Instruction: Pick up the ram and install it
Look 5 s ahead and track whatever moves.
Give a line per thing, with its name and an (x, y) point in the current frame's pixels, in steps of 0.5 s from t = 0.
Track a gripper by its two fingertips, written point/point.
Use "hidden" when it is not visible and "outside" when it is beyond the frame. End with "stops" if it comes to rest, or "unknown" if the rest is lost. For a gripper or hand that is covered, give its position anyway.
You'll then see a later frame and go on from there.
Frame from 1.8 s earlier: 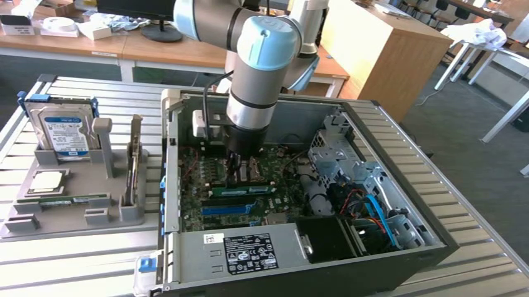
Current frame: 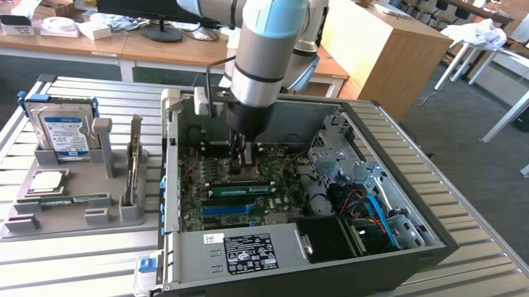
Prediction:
black robot gripper: (235, 174)/(235, 172) (236, 167)/(236, 165) (238, 161)/(238, 158) (239, 154)/(239, 152) (240, 150)/(240, 147) (241, 145)/(241, 143) (243, 143)/(243, 140) (247, 143)/(247, 140) (251, 143)/(251, 140) (255, 143)/(255, 140) (259, 143)/(259, 141)

